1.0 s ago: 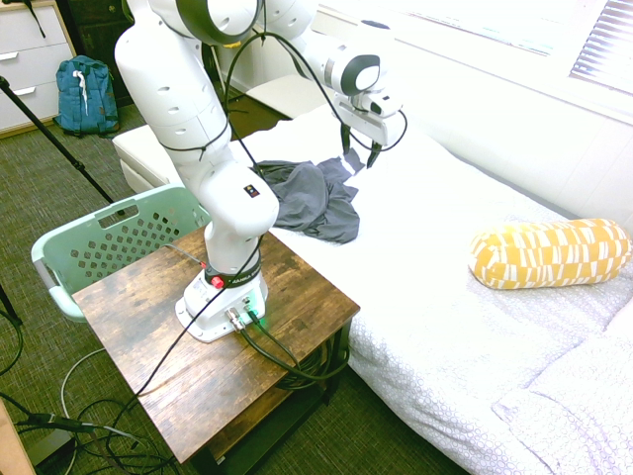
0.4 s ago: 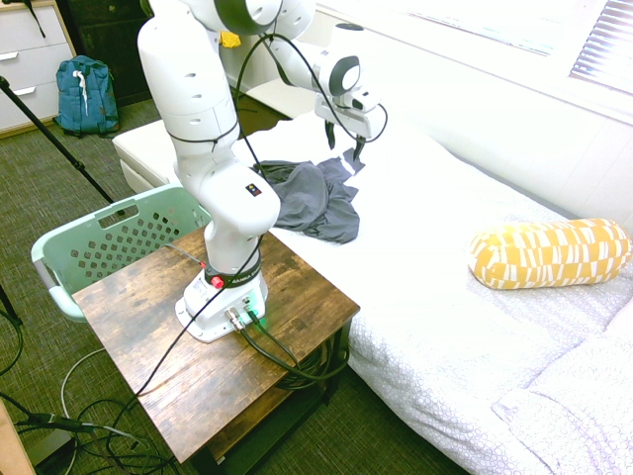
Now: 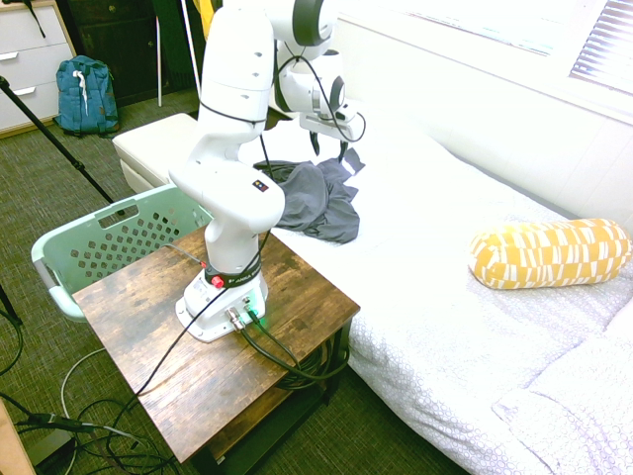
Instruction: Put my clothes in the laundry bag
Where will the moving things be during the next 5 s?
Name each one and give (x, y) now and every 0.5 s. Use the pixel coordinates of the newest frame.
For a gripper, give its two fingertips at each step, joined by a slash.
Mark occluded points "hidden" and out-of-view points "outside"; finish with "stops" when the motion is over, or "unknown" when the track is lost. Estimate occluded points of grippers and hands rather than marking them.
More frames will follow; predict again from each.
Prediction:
grey shirt: (308, 197) (308, 197) (308, 197) (308, 197) (308, 197) (308, 197) (308, 195) (295, 190) (268, 191) (232, 198) (203, 208)
robot gripper: (318, 155)/(339, 162) (313, 180)/(335, 186) (300, 194)/(323, 200) (296, 198)/(318, 204) (299, 199)/(316, 203) (304, 200)/(312, 201) (309, 184)/(314, 185) (281, 161)/(286, 161) (234, 158)/(239, 157) (178, 173)/(183, 172) (132, 188)/(138, 186)

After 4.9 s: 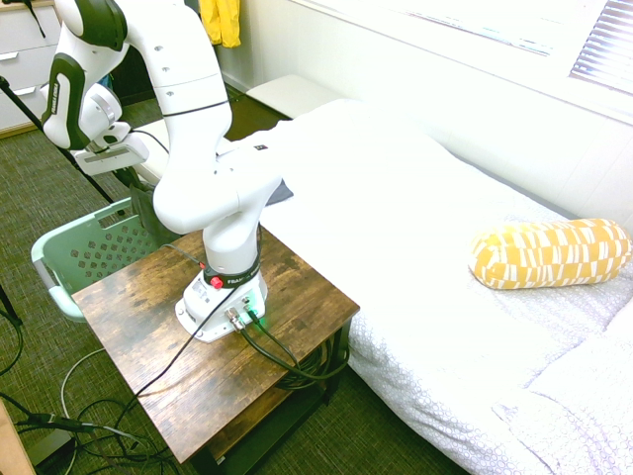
grey shirt: (201, 205) (212, 224) (210, 228) (210, 228) (210, 228) (210, 228) (210, 228) (210, 228) (204, 224) (183, 233) (178, 240)
robot gripper: (131, 187)/(136, 185) (143, 188)/(157, 184) (166, 168)/(191, 164) (206, 171)/(232, 171) (214, 195)/(240, 195) (214, 199)/(239, 199) (220, 201)/(230, 201) (221, 200)/(227, 200) (207, 187)/(212, 187) (167, 201)/(172, 200) (159, 203)/(174, 199)

